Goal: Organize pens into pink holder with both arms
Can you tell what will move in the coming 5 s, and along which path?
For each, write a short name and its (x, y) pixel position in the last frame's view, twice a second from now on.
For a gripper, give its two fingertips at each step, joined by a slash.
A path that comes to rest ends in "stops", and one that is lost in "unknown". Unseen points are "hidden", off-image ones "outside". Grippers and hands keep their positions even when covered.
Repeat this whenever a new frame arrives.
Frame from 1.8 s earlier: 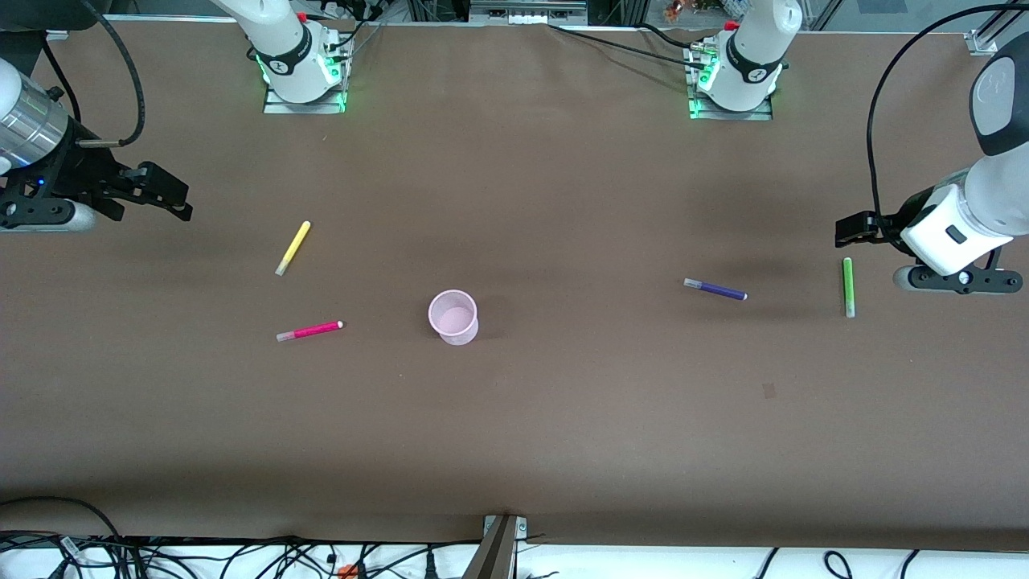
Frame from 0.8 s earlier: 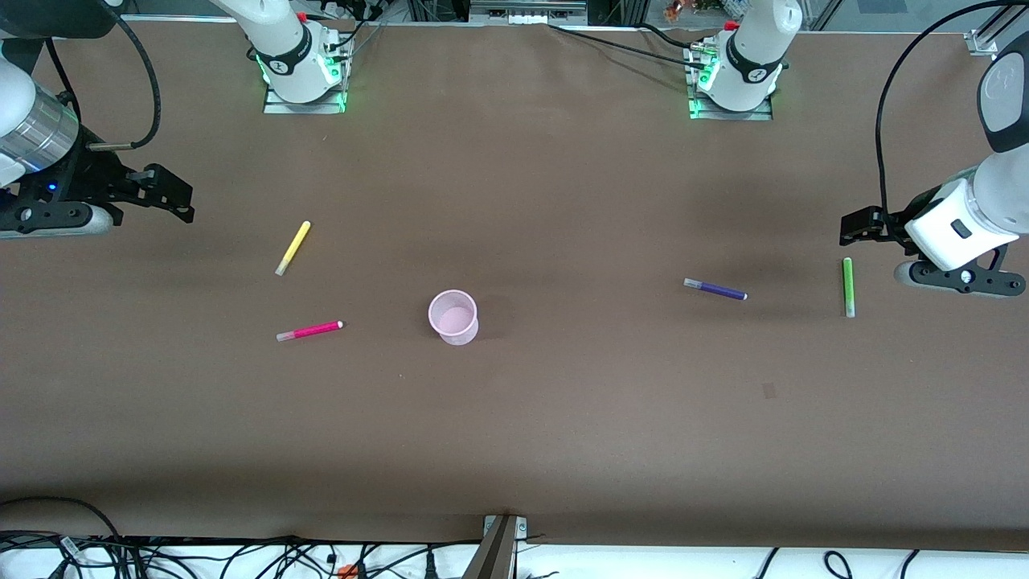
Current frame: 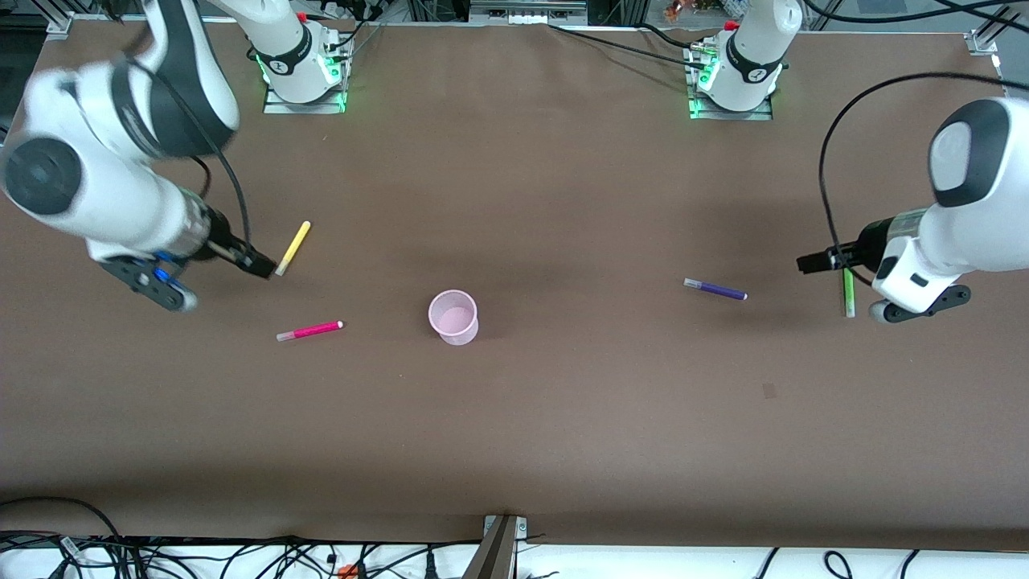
pink pen: (310, 331) (310, 331) (310, 331) (311, 333) (318, 333) (350, 310) (403, 277) (442, 283) (455, 303) (457, 308) (458, 312)
purple pen: (715, 289) (715, 289) (715, 289) (715, 289) (715, 289) (716, 291) (720, 298) (730, 309) (729, 324) (700, 317) (653, 301)
robot's left gripper: (800, 265)/(848, 251) (770, 294)/(795, 255) (741, 299)/(750, 257) (737, 309)/(734, 268) (731, 312)/(725, 272) (723, 309)/(718, 281) (722, 301)/(720, 294) (740, 315)/(738, 306) (741, 333)/(739, 324) (718, 333)/(716, 324) (665, 311)/(666, 301)
robot's right gripper: (227, 239)/(270, 267) (297, 301)/(324, 334) (318, 314)/(338, 342) (327, 318)/(335, 328) (335, 315)/(339, 321) (365, 289)/(370, 295) (426, 262)/(430, 270) (461, 269)/(464, 277) (473, 286)/(475, 294) (470, 292)/(475, 314) (409, 299)/(427, 338)

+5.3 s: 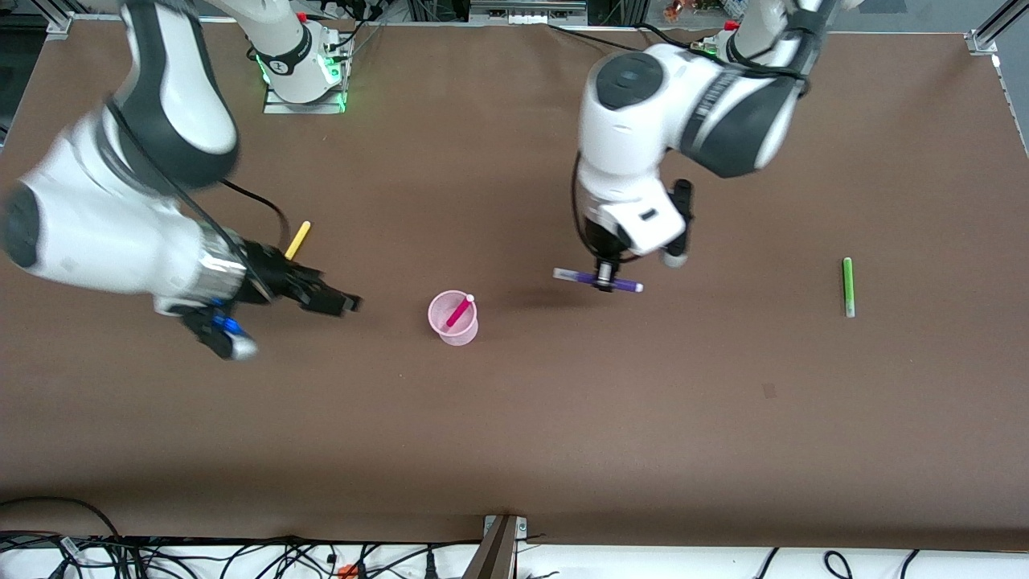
purple pen: (598, 280) (542, 291) (490, 301) (472, 304) (471, 314) (473, 319) (474, 324) (469, 325) (460, 325) stops
robot's left gripper: (604, 290)/(606, 281) (532, 305)/(536, 298) (493, 308)/(498, 302) (469, 312)/(476, 308) (470, 321)/(477, 316) (473, 329)/(480, 325) (474, 331)/(480, 327) (469, 330)/(476, 326) (458, 332)/(481, 319) (454, 339)/(478, 323) (576, 320)/(610, 281)
robot's right gripper: (324, 279)/(359, 303) (173, 226)/(224, 233) (149, 222)/(204, 230) (147, 224)/(203, 230) (147, 224)/(203, 230) (147, 224)/(203, 230) (147, 224)/(203, 230) (147, 224)/(203, 230) (147, 225)/(203, 231) (146, 225)/(203, 231) (136, 227)/(196, 232)

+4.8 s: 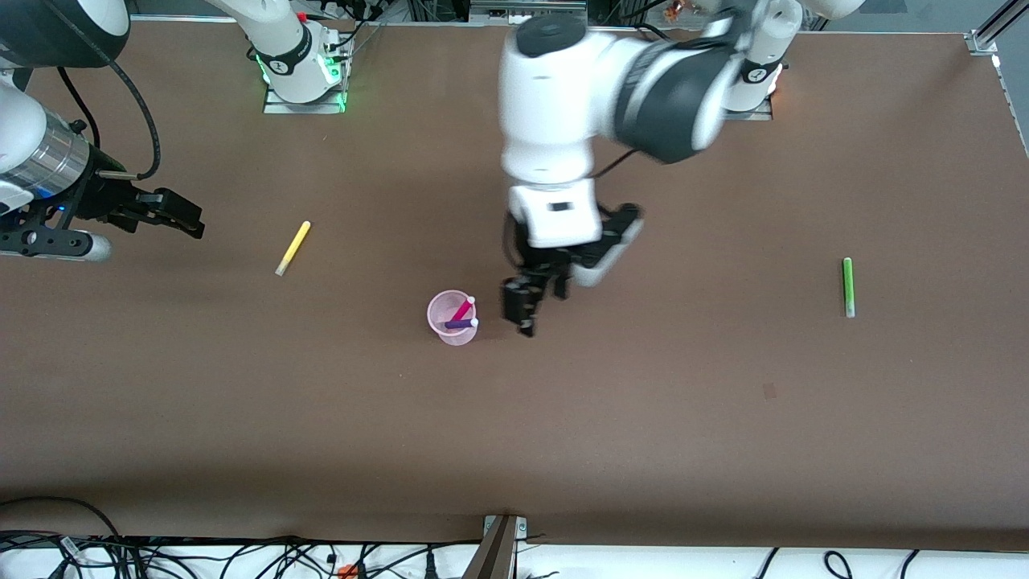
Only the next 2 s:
robot's left gripper: (526, 332)/(555, 299) (686, 282)/(737, 247) (812, 264)/(872, 252) (813, 244)/(870, 244) (813, 234)/(870, 238)
robot's right gripper: (139, 227)/(198, 232) (135, 227)/(195, 232) (135, 228)/(196, 231) (142, 230)/(202, 233) (160, 229)/(221, 229)

